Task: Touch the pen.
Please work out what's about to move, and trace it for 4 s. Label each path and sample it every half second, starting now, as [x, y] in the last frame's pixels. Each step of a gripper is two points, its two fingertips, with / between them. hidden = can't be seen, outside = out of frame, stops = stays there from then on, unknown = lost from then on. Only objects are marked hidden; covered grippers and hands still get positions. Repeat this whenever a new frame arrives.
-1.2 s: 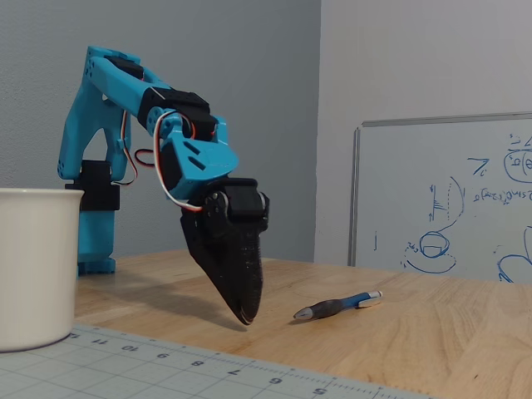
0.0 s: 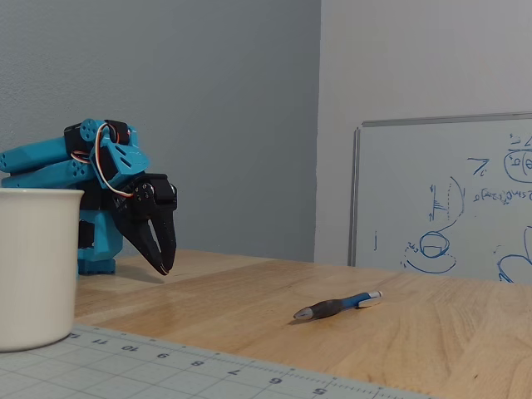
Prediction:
gripper: [168, 274]/[168, 274] [191, 257]/[192, 257] [260, 224]/[261, 224] [312, 267]/[313, 267] [341, 277]/[341, 277] [336, 295]/[336, 295] [336, 299]/[336, 299] [333, 300]/[333, 300] [331, 304]/[332, 304]

